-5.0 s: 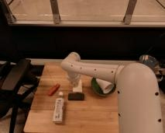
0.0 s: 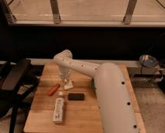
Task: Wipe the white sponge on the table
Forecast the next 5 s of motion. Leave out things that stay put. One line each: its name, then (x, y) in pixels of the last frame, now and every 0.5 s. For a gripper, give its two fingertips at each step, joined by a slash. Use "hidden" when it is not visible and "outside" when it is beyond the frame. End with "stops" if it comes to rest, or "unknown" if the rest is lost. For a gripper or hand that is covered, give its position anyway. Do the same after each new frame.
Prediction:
white sponge: (68, 85) (67, 86) (67, 87) (68, 87) (71, 86) (73, 86) (76, 85) (77, 85) (76, 86) (75, 84) (74, 80)
robot's right gripper: (66, 85)/(64, 85) (65, 87)/(64, 87) (66, 87)/(65, 88) (68, 88)/(67, 88) (75, 87)/(74, 88) (80, 84)/(79, 84) (76, 85)/(75, 86) (75, 86)/(73, 86) (75, 87)/(73, 87) (74, 86)/(72, 86) (72, 80)/(71, 81)

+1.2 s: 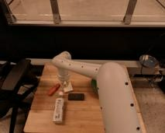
white sponge: (67, 87) (69, 87) (72, 86) (74, 86) (77, 85) (76, 86) (75, 86) (74, 83) (74, 80) (74, 81) (74, 82)
robot's right gripper: (66, 88)/(64, 88) (71, 88)/(70, 88) (78, 87)/(77, 87) (80, 85)/(78, 85) (75, 85)/(74, 86) (74, 86)/(73, 87) (74, 86)/(73, 87) (74, 82)/(73, 83) (68, 81)/(66, 81) (58, 87)/(55, 88) (60, 89)/(59, 89)

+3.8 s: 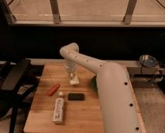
white sponge: (74, 80) (74, 81) (74, 82) (74, 83) (75, 84) (75, 85) (75, 86) (75, 87) (75, 88) (76, 89) (76, 90)
black rectangular block: (76, 97) (77, 97) (78, 97) (80, 98) (81, 98) (82, 99) (83, 99) (84, 99) (85, 100) (86, 100) (87, 100)
white plastic bottle: (59, 109) (59, 109) (59, 110) (59, 110) (59, 110) (59, 111) (59, 111) (59, 112) stops
robot's right gripper: (72, 80)/(71, 81) (60, 84)/(58, 85) (58, 87)/(56, 88) (61, 89)/(59, 90) (64, 90)/(63, 91) (63, 90)/(62, 91) (64, 91)/(63, 91) (62, 91)/(60, 92) (69, 91)/(68, 91) (77, 90)/(75, 90) (74, 91)/(73, 91)

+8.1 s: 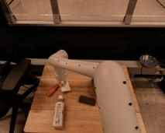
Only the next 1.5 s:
white sponge: (65, 86) (67, 88) (67, 89) (74, 90)
robot's right gripper: (63, 87)/(62, 87) (64, 89)/(63, 89) (65, 90)/(64, 90) (72, 90)/(71, 90)

